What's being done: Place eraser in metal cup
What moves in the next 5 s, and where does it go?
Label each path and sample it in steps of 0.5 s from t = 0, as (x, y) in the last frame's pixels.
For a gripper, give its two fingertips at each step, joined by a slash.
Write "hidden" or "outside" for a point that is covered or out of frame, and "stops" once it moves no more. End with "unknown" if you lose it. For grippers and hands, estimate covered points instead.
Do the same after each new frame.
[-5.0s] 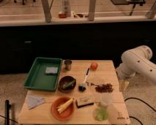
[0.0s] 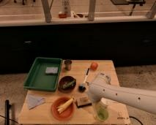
robot's right gripper: (96, 111)/(86, 94) (95, 110)/(85, 93) (93, 111)/(83, 94) (91, 111)/(81, 95) (88, 111)/(79, 95) (87, 111)/(79, 95) (86, 111)/(79, 95) (87, 111)/(80, 95) (87, 108)/(82, 99) (85, 103)/(85, 102) (86, 103)/(86, 102)

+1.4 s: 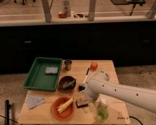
beige and black eraser: (85, 102) (85, 102) (85, 102) (85, 102) (85, 102) (85, 102) (85, 101) (86, 101) (86, 99) (85, 96) (85, 93)
robot's right gripper: (91, 111)/(81, 94) (89, 111)/(79, 95) (87, 111)/(79, 95) (86, 111)/(79, 95) (87, 111)/(79, 95) (87, 109)/(82, 98) (85, 103)/(84, 102) (85, 103)/(85, 102) (88, 102)/(87, 101) (88, 100)/(87, 99) (87, 95)/(86, 94)

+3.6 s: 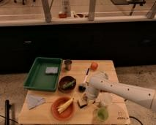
beige and black eraser: (86, 101) (86, 99) (85, 96) (85, 93) (84, 90) (84, 87) (83, 84) (83, 81) (82, 78) (82, 75) (81, 72)
robot's right gripper: (86, 103)/(86, 102) (88, 102)/(87, 101) (88, 99)/(87, 98) (87, 94)/(86, 93) (86, 90)/(85, 90) (86, 87)/(86, 86) (87, 84)/(86, 83) (87, 81)/(86, 80) (86, 78)/(85, 77) (84, 75)/(83, 74) (83, 72)/(82, 72)

